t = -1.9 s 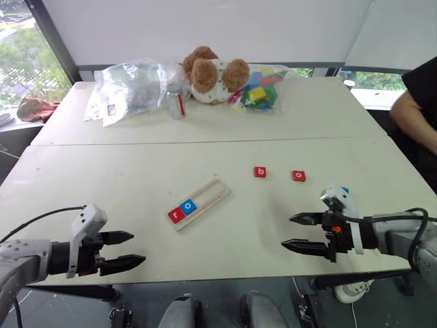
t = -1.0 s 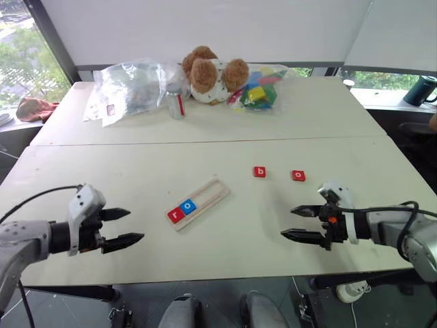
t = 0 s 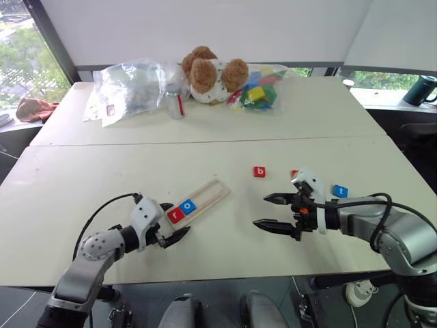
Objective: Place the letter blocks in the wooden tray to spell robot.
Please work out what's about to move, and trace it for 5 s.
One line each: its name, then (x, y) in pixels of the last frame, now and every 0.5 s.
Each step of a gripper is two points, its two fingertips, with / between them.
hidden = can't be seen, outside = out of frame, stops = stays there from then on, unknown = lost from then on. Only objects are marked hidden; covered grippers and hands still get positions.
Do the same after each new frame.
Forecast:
wooden tray: (198, 204) (201, 204) (223, 209) (240, 211) (234, 210) (237, 210) (233, 210) (234, 210) (237, 210) stops
red letter r block: (176, 215) (179, 214) (198, 211) (214, 208) (210, 208) (212, 208) (208, 208) (210, 207) stops
blue letter o block: (188, 206) (191, 206) (211, 208) (227, 208) (223, 207) (226, 208) (221, 207) (223, 207) stops
red letter b block: (259, 172) (261, 172) (262, 172) (263, 172) (255, 171) (258, 172) (253, 170) (286, 191) (303, 202) (305, 203) (306, 204)
blue letter t block: (341, 191) (342, 192) hidden hidden hidden (339, 191) (333, 188) hidden hidden hidden (339, 191)
left gripper: (174, 204)/(190, 227) (178, 204)/(192, 225) (200, 202)/(206, 225) (218, 199)/(218, 225) (189, 199)/(191, 227) (163, 157)/(177, 180) (169, 155)/(184, 181) (199, 173)/(206, 203) (212, 183)/(217, 213) (205, 188)/(207, 218) (198, 183)/(200, 217)
right gripper: (263, 199)/(253, 222) (267, 198)/(256, 221) (288, 186)/(271, 205) (302, 179)/(280, 194) (288, 163)/(264, 171) (270, 168)/(248, 171) (260, 170)/(247, 172) (293, 192)/(280, 192) (310, 203)/(293, 201) (307, 184)/(287, 199) (308, 185)/(300, 210)

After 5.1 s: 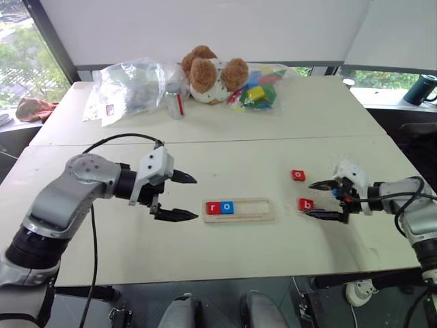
red letter b block: (306, 204) (305, 204) (250, 187) (244, 201) (240, 206) (238, 206) (236, 206) (235, 200) stops
left gripper: (197, 182)/(199, 216) (188, 186)/(192, 218) (173, 188)/(176, 217) (175, 193)/(180, 223) (174, 193)/(180, 223) (176, 193)/(182, 222) (177, 193)/(183, 222) (179, 192)/(184, 221) (182, 190)/(188, 219) (190, 185)/(195, 214) (189, 187)/(194, 215)
right gripper: (308, 187)/(304, 213) (305, 197)/(302, 211) (251, 179)/(249, 194) (244, 193)/(246, 208) (240, 197)/(242, 213) (237, 198)/(239, 213) (234, 198)/(236, 213) (231, 191)/(235, 220) (266, 149)/(257, 174) (309, 166)/(287, 167) (306, 172)/(290, 173)

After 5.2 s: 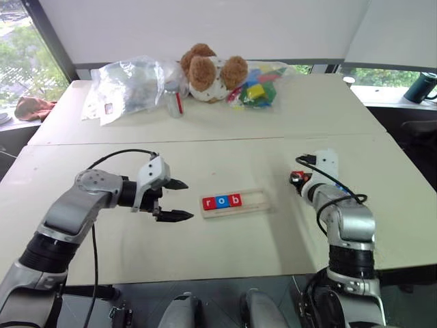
red letter o block: (298, 176) (301, 197) (298, 209) (299, 209) (292, 200) (264, 182) (255, 189) (247, 197) stops
left gripper: (189, 187)/(194, 215) (193, 188)/(197, 216) (191, 191)/(194, 219) (181, 195)/(184, 224) (178, 193)/(182, 222) (179, 195)/(182, 223) (180, 196)/(184, 224) (181, 197)/(185, 225) (181, 195)/(186, 223) (182, 193)/(188, 221) (183, 192)/(189, 219)
right gripper: (305, 175)/(291, 176) (317, 188)/(298, 187) (316, 193)/(299, 200) (306, 194)/(301, 220) (292, 189)/(288, 211) (264, 174)/(263, 189) (255, 182)/(255, 197) (246, 189)/(248, 204) (243, 187)/(247, 206) (242, 182)/(248, 206) (246, 176)/(252, 204)

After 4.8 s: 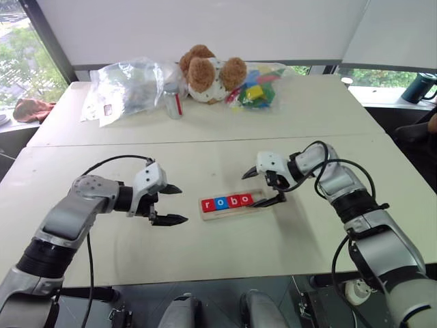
blue letter t block: hidden (342, 191) (341, 191) (337, 189) (329, 192) (311, 201) (300, 207) (302, 208) (302, 207) (284, 199) (262, 192)
left gripper: (182, 192)/(188, 219) (184, 191)/(190, 218) (200, 181)/(206, 211) (209, 182)/(215, 210) (206, 183)/(212, 211) (206, 181)/(211, 208) (198, 183)/(202, 211) (183, 183)/(189, 212) (175, 184)/(182, 213) (173, 187)/(179, 215) (174, 190)/(181, 218)
right gripper: (242, 178)/(249, 206) (251, 172)/(256, 200) (317, 140)/(296, 157) (345, 188)/(325, 186) (337, 192)/(318, 190) (320, 200)/(300, 199) (311, 199)/(289, 200) (306, 195)/(296, 213) (303, 199)/(299, 216) (285, 192)/(283, 206) (261, 184)/(263, 198)

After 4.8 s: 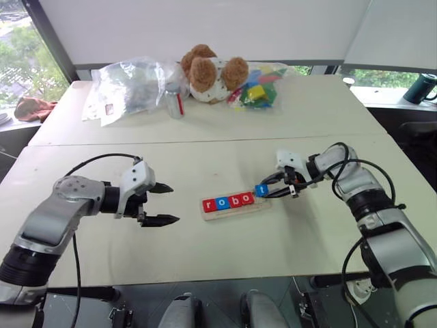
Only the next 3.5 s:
blue letter t block: (262, 190) (262, 194) (256, 194) (256, 195) (255, 195) (255, 195) (256, 198) (259, 200)
left gripper: (173, 191)/(180, 219) (175, 189)/(182, 218) (178, 188)/(186, 216) (178, 188)/(186, 216) (178, 188)/(186, 216) (180, 191)/(188, 219) (177, 189)/(186, 216) (163, 197)/(173, 221)
right gripper: (261, 182)/(263, 197) (260, 187)/(264, 201) (254, 187)/(258, 201) (250, 184)/(256, 204) (250, 167)/(257, 195) (253, 161)/(253, 187) (265, 150)/(262, 176) (289, 161)/(282, 184)

